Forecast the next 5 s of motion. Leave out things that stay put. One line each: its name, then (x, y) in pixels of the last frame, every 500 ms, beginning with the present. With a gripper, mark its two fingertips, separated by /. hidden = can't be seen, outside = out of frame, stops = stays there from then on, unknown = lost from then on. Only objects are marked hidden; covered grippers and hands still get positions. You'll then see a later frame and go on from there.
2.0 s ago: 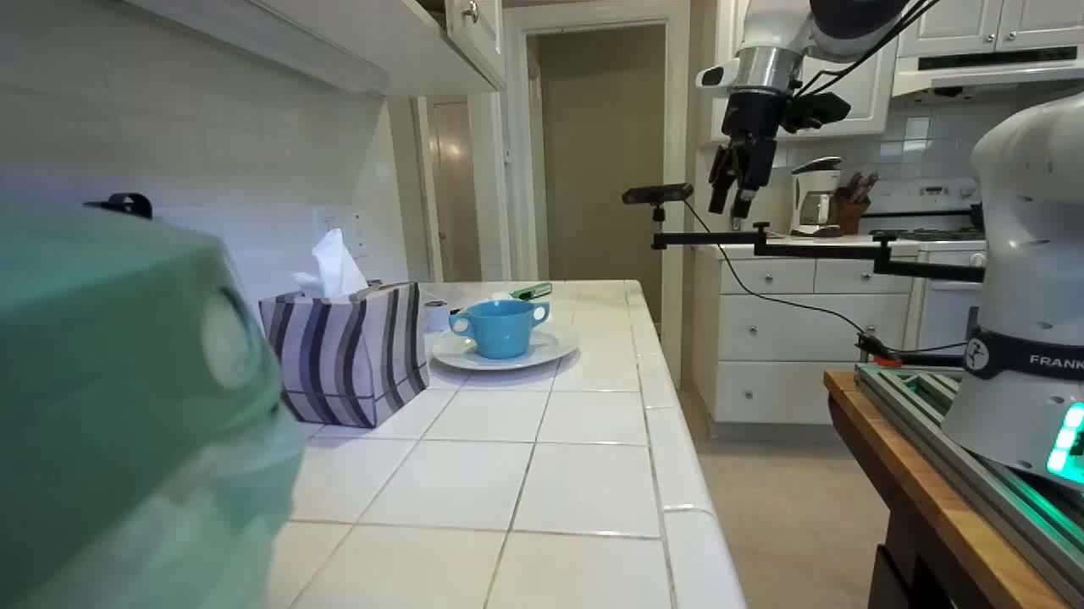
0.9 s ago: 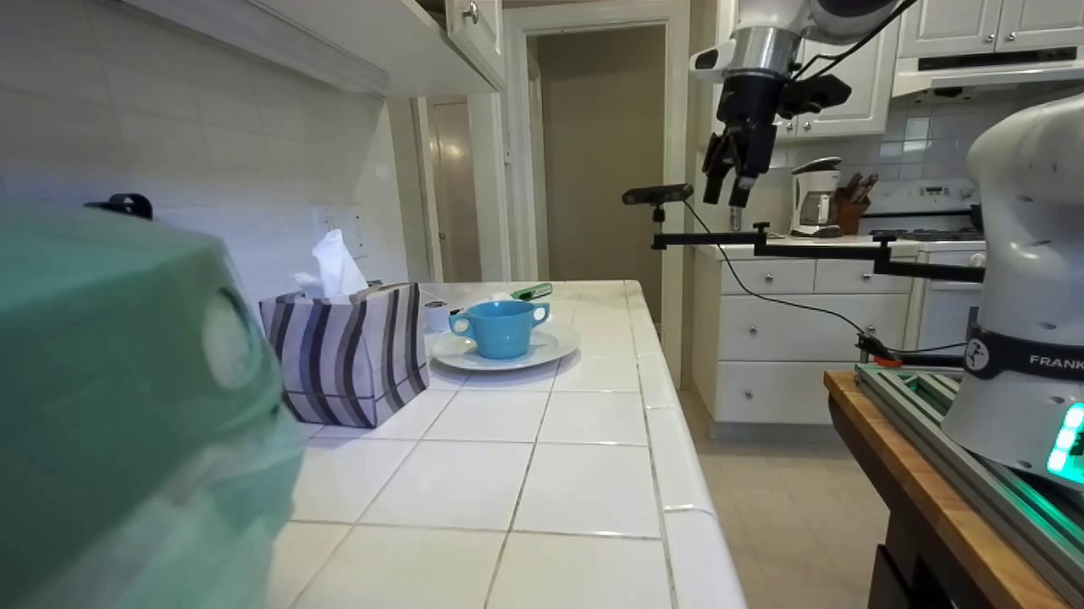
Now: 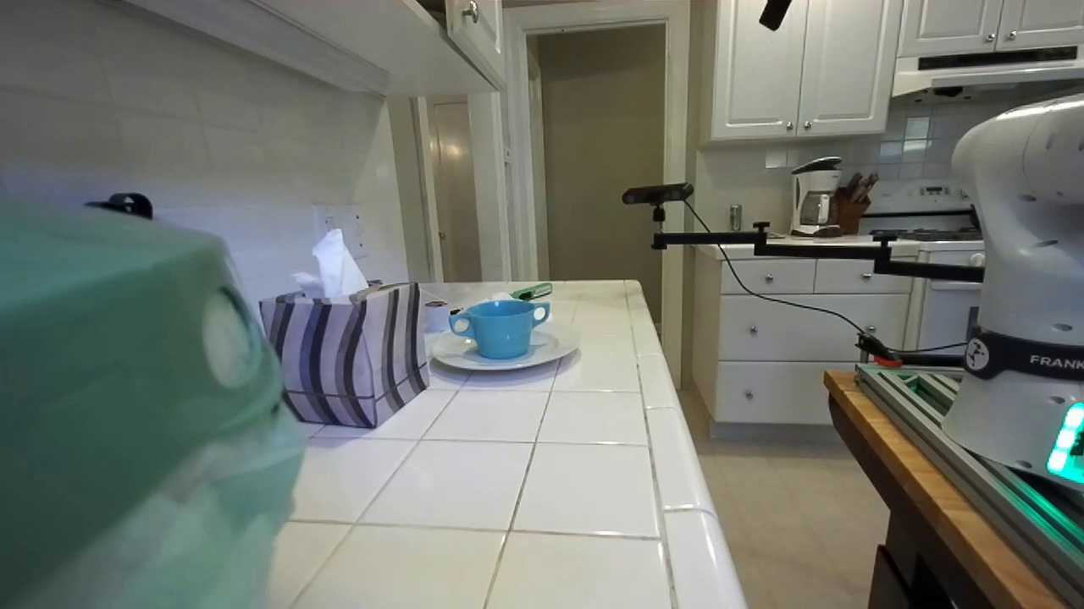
gripper: (767, 24)/outside outside outside outside outside outside outside outside outside outside outside

